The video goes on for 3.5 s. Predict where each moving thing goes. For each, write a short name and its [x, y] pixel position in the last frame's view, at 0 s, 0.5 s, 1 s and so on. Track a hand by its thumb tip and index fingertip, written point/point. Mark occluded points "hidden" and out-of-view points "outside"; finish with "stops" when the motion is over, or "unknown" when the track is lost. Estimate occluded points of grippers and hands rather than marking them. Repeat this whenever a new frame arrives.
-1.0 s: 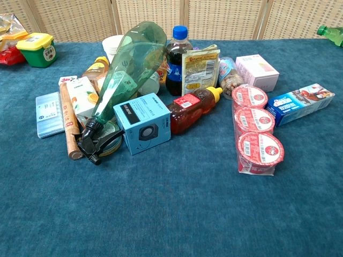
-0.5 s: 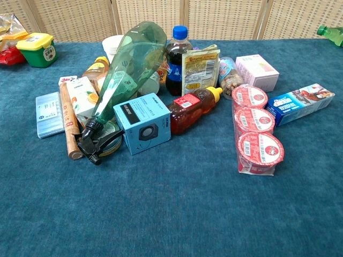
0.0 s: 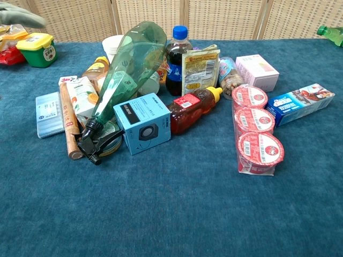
green spray bottle: [124, 84] [124, 84] [124, 84] [124, 84] [119, 86] [110, 81] [106, 56] [98, 35]
light blue speaker box: [143, 124] [143, 124] [143, 124] [143, 124] [143, 124] [147, 127] [149, 133] [147, 137]
stack of white paper cups: [119, 56] [119, 56] [119, 56] hidden hidden hidden hidden [155, 38]
five-fingered robot hand: [0, 97]/[46, 24] [57, 82]/[116, 34] [77, 86]/[142, 63] [83, 93]/[148, 83] [88, 95]/[145, 91] [93, 89]/[130, 85] [88, 65]/[126, 54] [78, 42]/[120, 28]

